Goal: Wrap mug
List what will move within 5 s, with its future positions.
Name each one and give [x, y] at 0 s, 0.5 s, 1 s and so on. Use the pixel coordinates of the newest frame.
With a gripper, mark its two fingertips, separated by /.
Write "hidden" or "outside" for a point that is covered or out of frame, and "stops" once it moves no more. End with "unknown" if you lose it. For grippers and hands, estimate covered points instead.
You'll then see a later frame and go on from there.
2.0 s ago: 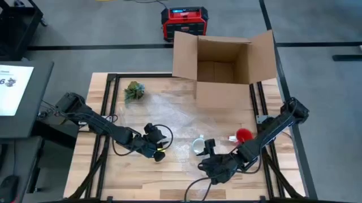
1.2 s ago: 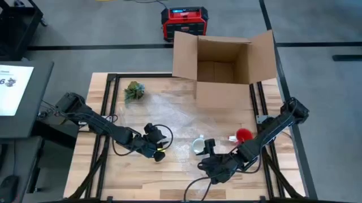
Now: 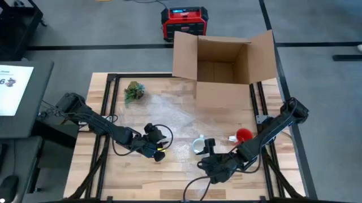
left gripper: [167, 137]/[169, 142] [167, 137]/[169, 142] [167, 137]/[169, 142] [167, 137]/[169, 142] [167, 137]/[169, 142] [167, 137]/[169, 142] [167, 137]/[169, 142] [167, 138]/[169, 143] [169, 144]/[170, 150] [168, 146]/[168, 152] [164, 143]/[165, 148]
right gripper: [196, 155]/[199, 165] [195, 153]/[198, 163] [194, 150]/[197, 161] [195, 149]/[199, 160] [201, 147]/[203, 157] [200, 147]/[204, 156] [200, 147]/[204, 156] [200, 147]/[204, 156] [204, 148]/[206, 155] [203, 150]/[204, 156] [200, 151]/[198, 156]

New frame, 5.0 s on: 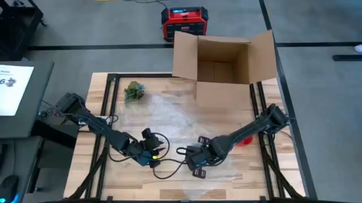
clear bubble wrap sheet: [159, 122] [159, 122] [159, 122] [159, 122] [159, 122] [160, 122] [160, 122] [168, 123] [177, 127] [183, 132] [182, 134]
left gripper: [164, 143]/[165, 148] [164, 143]/[165, 148] [164, 143]/[165, 148] [163, 138]/[166, 143] [166, 127]/[168, 131] [169, 114]/[170, 118] [171, 102]/[173, 105] [177, 108]/[177, 110] [181, 122]/[182, 123] [183, 131]/[183, 133] [181, 135]/[181, 137]
right gripper: [200, 151]/[198, 156] [197, 148]/[195, 153] [197, 147]/[196, 155] [208, 162]/[208, 170] [211, 166]/[212, 174] [212, 167]/[213, 175] [213, 167]/[214, 175] [212, 167]/[213, 175] [209, 164]/[210, 173] [207, 161]/[207, 171] [210, 158]/[210, 168]

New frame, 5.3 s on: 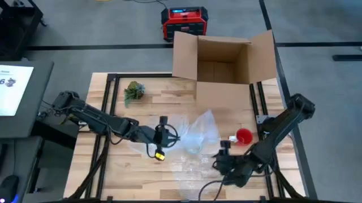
clear bubble wrap sheet: [182, 135] [180, 136] [179, 136] [183, 137] [187, 134] [191, 142] [191, 144] [192, 145] [192, 145] [194, 148] [195, 155]
left gripper: [180, 138]/[180, 140] [177, 145]/[177, 147] [177, 145]/[177, 147] [179, 133]/[179, 139] [169, 117]/[169, 125] [159, 119]/[161, 126] [165, 134]/[166, 141] [158, 135]/[159, 142] [162, 130]/[161, 137] [174, 142]/[173, 150] [169, 148]/[168, 156]
right gripper: [212, 157]/[213, 167] [218, 128]/[215, 138] [206, 130]/[206, 142] [210, 142]/[206, 147] [221, 162]/[218, 166] [222, 180]/[220, 184] [221, 176]/[219, 179] [225, 163]/[223, 166] [225, 145]/[223, 148] [215, 152]/[214, 154] [219, 157]/[218, 159]

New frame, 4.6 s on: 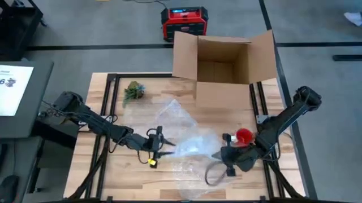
clear bubble wrap sheet: [195, 149] [195, 156] [192, 157] [192, 157] [191, 157] [192, 157] [194, 156] stops
left gripper: [176, 145]/[175, 153] [167, 149]/[167, 156] [165, 163]/[164, 170] [159, 157]/[159, 163] [162, 152]/[163, 158] [165, 153]/[166, 158] [174, 158]/[174, 162] [172, 159]/[172, 163] [167, 159]/[167, 162] [161, 158]/[162, 161] [154, 155]/[155, 158]
right gripper: [213, 154]/[212, 156] [221, 157]/[219, 160] [222, 164]/[220, 166] [220, 152]/[219, 156] [215, 151]/[214, 160] [215, 153]/[214, 160] [217, 155]/[216, 158] [220, 154]/[219, 156] [223, 153]/[222, 155] [225, 150]/[224, 155] [224, 145]/[225, 155]

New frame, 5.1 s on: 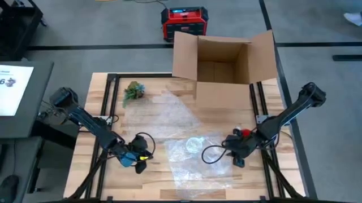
left gripper: [153, 155]/[153, 157] [157, 140]/[158, 144] [157, 137]/[158, 139] [157, 136]/[158, 139] [151, 124]/[151, 127] stops
right gripper: [224, 144]/[226, 155] [208, 138]/[209, 154] [192, 139]/[195, 150] [188, 141]/[189, 147] [192, 142]/[193, 147] [191, 143]/[192, 147] [190, 143]/[191, 147] [192, 143]/[193, 147] [191, 143]/[191, 147] [193, 143]/[193, 147] [195, 144]/[195, 148]

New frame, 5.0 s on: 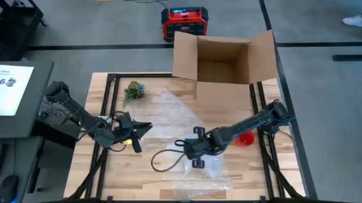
clear bubble wrap sheet: [198, 154] [197, 153] [196, 153] [196, 152] [196, 152] [196, 152] [196, 152] [196, 152] [196, 152] [194, 149] [192, 146]
left gripper: [152, 123]/[153, 126] [152, 123]/[153, 126] [152, 123]/[153, 127] [152, 124]/[153, 127] [155, 126]/[156, 130] [159, 129]/[160, 133] [163, 133]/[163, 136] [174, 138]/[174, 141] [183, 141]/[182, 143] [185, 141]/[184, 143] [185, 143]/[184, 145]
right gripper: [195, 144]/[195, 148] [192, 143]/[192, 147] [202, 150]/[202, 155] [212, 157]/[212, 164] [207, 153]/[207, 161] [199, 146]/[199, 156] [191, 139]/[191, 151] [189, 139]/[190, 151] [188, 139]/[189, 151] [188, 137]/[188, 147] [189, 134]/[188, 142]

